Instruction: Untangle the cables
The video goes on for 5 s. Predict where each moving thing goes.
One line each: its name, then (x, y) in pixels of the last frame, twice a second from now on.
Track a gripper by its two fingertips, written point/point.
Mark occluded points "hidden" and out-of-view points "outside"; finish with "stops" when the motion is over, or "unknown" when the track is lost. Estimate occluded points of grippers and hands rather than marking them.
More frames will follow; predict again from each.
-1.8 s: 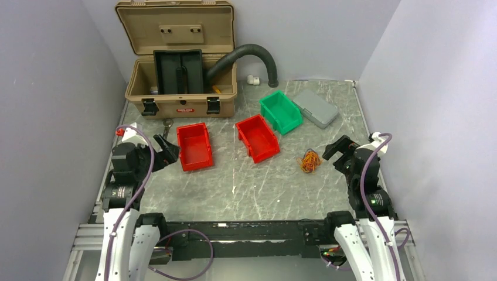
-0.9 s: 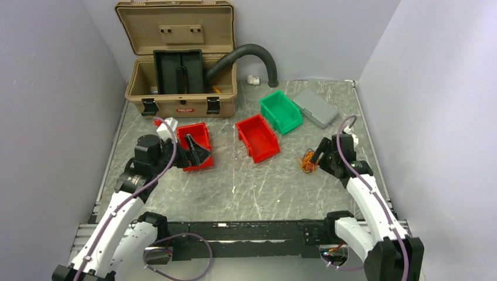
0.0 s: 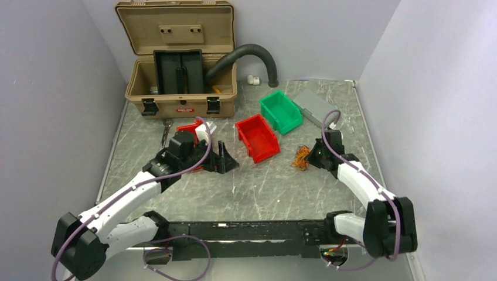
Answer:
tangled bundle of orange and purple cables: (303, 158) (288, 159) (274, 160) (269, 163) (271, 168) (273, 172) (274, 172) (275, 172) (264, 174) (260, 175) (258, 175)
thin yellow cable: (301, 160) (287, 161) (273, 162) (268, 165) (270, 170) (272, 174) (273, 174) (275, 173) (263, 175) (258, 176) (257, 176)
robot's left gripper: (224, 160)/(238, 164) (240, 160)/(254, 164) (256, 163)/(264, 166) (262, 164)/(262, 164) (254, 169)/(254, 169) (254, 167)/(262, 170) (263, 172)/(271, 176) (271, 174)/(271, 174) (255, 174)/(255, 174) (256, 179)/(256, 179) (256, 179)/(256, 179)
robot's right gripper: (306, 159)/(307, 159) (275, 162)/(275, 162) (272, 163)/(272, 163) (281, 167)/(282, 168) (300, 174)/(313, 181) (280, 168)/(293, 171) (278, 173)/(284, 175) (283, 176)/(284, 176) (306, 170)/(308, 171) (271, 172)/(282, 174) (263, 177)/(267, 178)

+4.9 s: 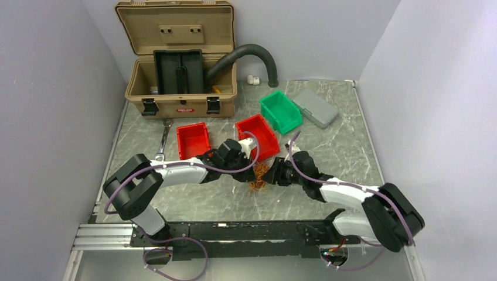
tangled bundle of orange and purple cables: (259, 175) (251, 172) (248, 175) (246, 176) (254, 171) (276, 172) (297, 180) stops
thin yellow cable: (258, 176) (248, 174) (244, 176) (243, 177) (248, 174) (250, 171) (247, 172) (249, 181) (251, 187) (249, 186) (248, 185)
robot's left gripper: (256, 179)/(256, 179) (239, 173)/(239, 173) (235, 176)/(235, 176) (237, 179)/(237, 179) (237, 180)/(237, 180) (232, 169)/(232, 169) (205, 172)/(205, 172) (203, 173)/(223, 174) (242, 172)/(258, 180) (267, 171)/(278, 177) (280, 180)/(280, 180)
robot's right gripper: (262, 177)/(268, 178) (291, 171)/(291, 171) (292, 163)/(307, 171) (260, 178)/(274, 179) (254, 175)/(254, 175) (299, 169)/(300, 170) (320, 180)/(320, 180) (292, 170)/(306, 176) (299, 179)/(309, 184) (304, 177)/(304, 177) (304, 175)/(304, 175)

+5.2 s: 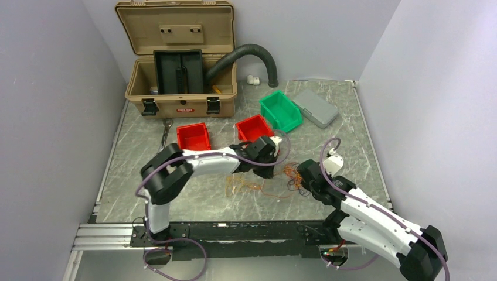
thin yellow cable: (247, 184) (251, 164) (252, 156) (257, 149) (234, 140) (209, 133) (195, 111) (195, 111) (201, 108) (208, 109) (209, 111)
robot's left gripper: (272, 176)/(272, 176) (253, 141)/(253, 141) (255, 136)/(255, 136) (254, 134)/(254, 134) (183, 114)/(183, 114) (140, 108)/(140, 108) (165, 104)/(165, 104) (184, 108)/(184, 108) (196, 101)/(196, 101) (199, 96)/(199, 96) (196, 96)/(196, 96)
robot's right gripper: (308, 178)/(308, 179) (320, 181)/(320, 181) (277, 161)/(293, 160) (264, 166)/(268, 164) (316, 172)/(317, 172) (332, 179)/(332, 179) (314, 166)/(325, 174) (276, 162)/(294, 160) (237, 158)/(249, 146) (210, 149)/(214, 145) (200, 142)/(209, 134)

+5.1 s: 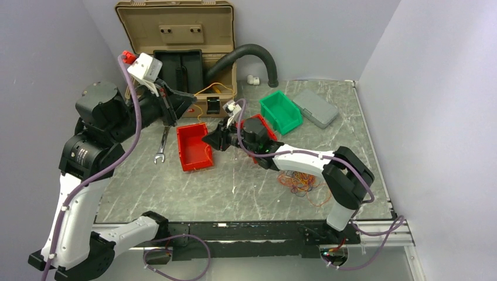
thin yellow cable: (208, 111) (193, 122) (188, 127) (191, 140) (196, 139) (198, 135) (197, 134) stops
robot's left gripper: (196, 96)/(196, 96) (177, 100)/(177, 100) (170, 117)/(170, 117) (183, 139)/(183, 139) (183, 139)/(185, 138) (174, 136)/(187, 133) (163, 139)/(176, 132) (167, 145)/(176, 133) (165, 143)/(172, 131) (170, 145)/(175, 132) (174, 136)/(175, 131)
robot's right gripper: (201, 139)/(203, 137) (195, 124)/(195, 124) (187, 119)/(187, 119) (193, 130)/(194, 129) (193, 131)/(202, 125) (199, 129)/(199, 129) (198, 133)/(203, 132) (206, 130)/(214, 131) (204, 133)/(209, 133) (205, 133)/(205, 133) (205, 134)/(205, 134)

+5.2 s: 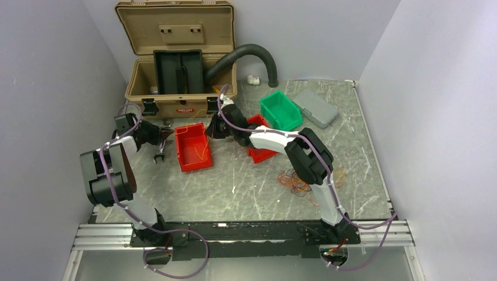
thin yellow cable: (194, 134) (193, 131) (192, 128) (193, 134) (195, 137) (195, 139) (192, 143) (193, 144) (193, 147) (193, 151) (195, 151)
robot's left gripper: (173, 131)/(173, 131) (168, 134)/(168, 134) (173, 130)/(173, 130) (180, 133)/(180, 133) (180, 120)/(180, 120) (183, 135)/(183, 135) (187, 142)/(187, 142) (186, 140)/(186, 140) (188, 146)/(188, 146) (186, 147)/(186, 147) (185, 142)/(193, 140)
robot's right gripper: (205, 134)/(205, 134) (200, 136)/(201, 136) (196, 137)/(196, 137) (200, 140)/(200, 140) (201, 143)/(201, 143) (200, 141)/(200, 141) (190, 132)/(190, 132) (194, 143)/(195, 143) (194, 151)/(194, 151) (194, 149)/(202, 145) (208, 140)/(221, 135)

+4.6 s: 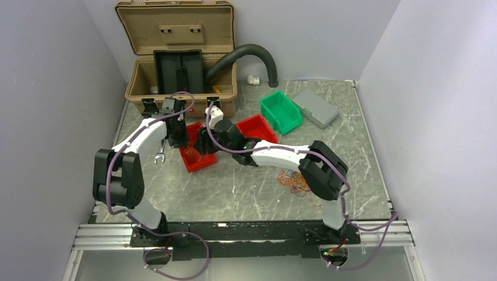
tangled bundle of orange and purple cables: (299, 181) (299, 181) (299, 181) (299, 181) (299, 181) (297, 178) (295, 176) (295, 176) (295, 175) (293, 172) (247, 190)
thin yellow cable: (193, 151) (195, 150) (195, 149) (188, 154) (181, 154) (178, 154) (177, 155) (176, 153) (175, 150) (175, 151) hidden
red plastic bin: (197, 147) (197, 148) (197, 148) (190, 150) (181, 151) stops
robot's left gripper: (186, 147)/(186, 147) (185, 142)/(194, 140) (210, 138)/(221, 137) (210, 149)/(220, 147) (208, 151)/(220, 150) (188, 148)/(204, 146) (178, 149)/(192, 146) (187, 141)/(192, 140) (191, 132)/(192, 132) (193, 127)/(200, 126) (203, 146)/(216, 148)
robot's right gripper: (194, 146)/(203, 142) (214, 140)/(226, 135) (266, 142)/(280, 142) (294, 160)/(310, 165) (304, 172)/(309, 174) (302, 167)/(303, 167) (303, 164)/(304, 164) (304, 163)/(305, 163) (305, 164)/(306, 164) (300, 160)/(300, 160) (264, 154)/(267, 152)

